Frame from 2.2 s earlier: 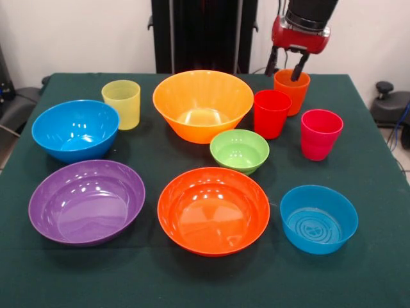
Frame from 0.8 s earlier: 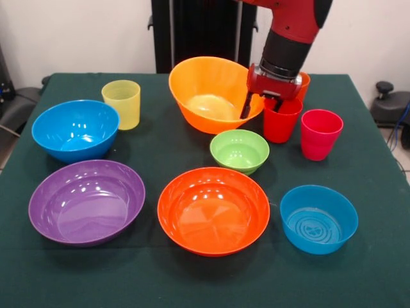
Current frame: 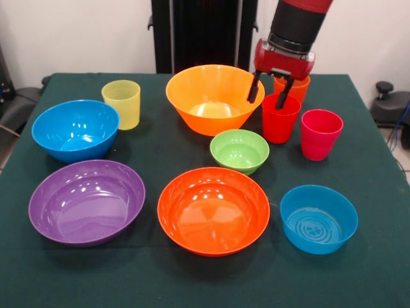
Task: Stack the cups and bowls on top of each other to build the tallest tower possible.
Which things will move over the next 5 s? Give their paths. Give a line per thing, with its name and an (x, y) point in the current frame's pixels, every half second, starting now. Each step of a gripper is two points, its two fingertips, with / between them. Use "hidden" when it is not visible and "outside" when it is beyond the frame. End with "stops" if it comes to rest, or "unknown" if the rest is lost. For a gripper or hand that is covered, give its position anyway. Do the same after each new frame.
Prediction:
large yellow-orange bowl: (215, 99) (215, 99) (215, 99) (215, 99) (213, 98) (211, 101) (208, 107) (209, 106) (216, 90) (228, 54) (245, 20)
red cup: (281, 117) (281, 117) (281, 117) (281, 117) (278, 117) (276, 117) (275, 117) (274, 116) (277, 95) (289, 51) (308, 15)
gripper: (274, 109)/(254, 104) (277, 107)/(257, 102) (277, 106)/(257, 101) (273, 104)/(254, 98) (263, 117)/(245, 112) (262, 125)/(243, 120) (256, 123)/(248, 120) (256, 123)/(248, 120) (255, 99)/(255, 99) (268, 58)/(268, 58) (288, 18)/(288, 18)

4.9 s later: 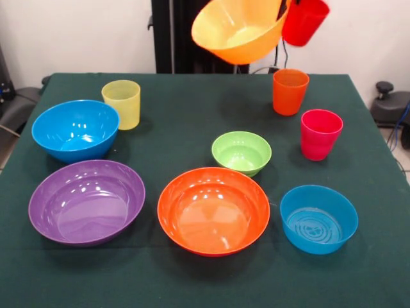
large yellow-orange bowl: (242, 26) (254, 2) (246, 8) (235, 38) (232, 61) (227, 78) (219, 92) (219, 105) (234, 114) (237, 104) (231, 89)
red cup: (305, 21) (316, 0) (313, 6) (303, 35) (300, 63) (297, 81) (293, 97) (297, 111) (315, 121) (320, 113) (313, 98)
gripper: (283, 29)/(283, 29) outside outside (282, 39)/(281, 39) (279, 66)/(278, 66) (278, 83)/(277, 83) (267, 98)/(267, 98) (270, 117)/(269, 117) (289, 124)/(289, 124) (292, 118)/(292, 118) (287, 104)/(287, 104)

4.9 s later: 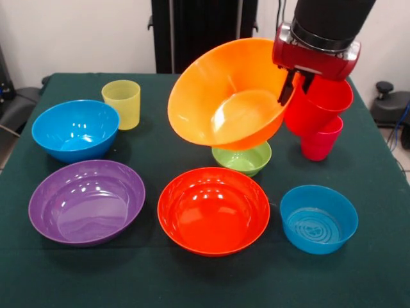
large yellow-orange bowl: (233, 94) (220, 67) (210, 63) (207, 86) (211, 106) stops
red cup: (317, 104) (296, 72) (280, 66) (277, 92) (287, 116) (292, 114) stops
gripper: (289, 107)/(289, 107) (272, 71)/(272, 71) (256, 67)/(256, 67) (251, 84)/(248, 83) (258, 86)/(237, 81) (256, 86)/(235, 81) (280, 90)/(258, 85) (312, 90)/(292, 84) (307, 104)/(286, 98) (330, 116)/(308, 109) (361, 104)/(338, 97)

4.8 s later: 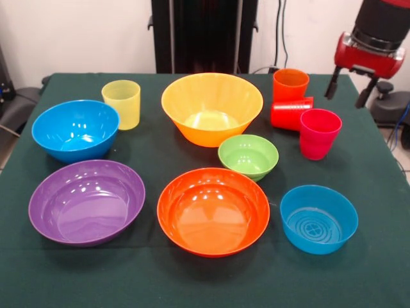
gripper: (352, 109)/(329, 102) (365, 103)/(341, 96) (320, 110)/(296, 101) (240, 109)/(217, 98) (245, 112)/(220, 100) (273, 127)/(246, 116) (278, 139)/(251, 128) (274, 134)/(246, 122) (244, 119)/(217, 107) (164, 132)/(139, 121) (190, 140)/(166, 130)

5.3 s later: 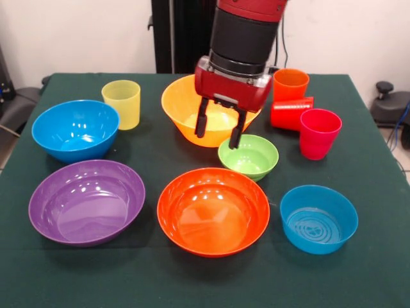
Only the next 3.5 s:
gripper: (225, 146)/(201, 137) (229, 150)/(205, 141) (223, 151)/(200, 142) (213, 152)/(191, 143) (200, 161)/(179, 152) (210, 166)/(189, 157) (214, 166)/(193, 158) (217, 158)/(196, 150)

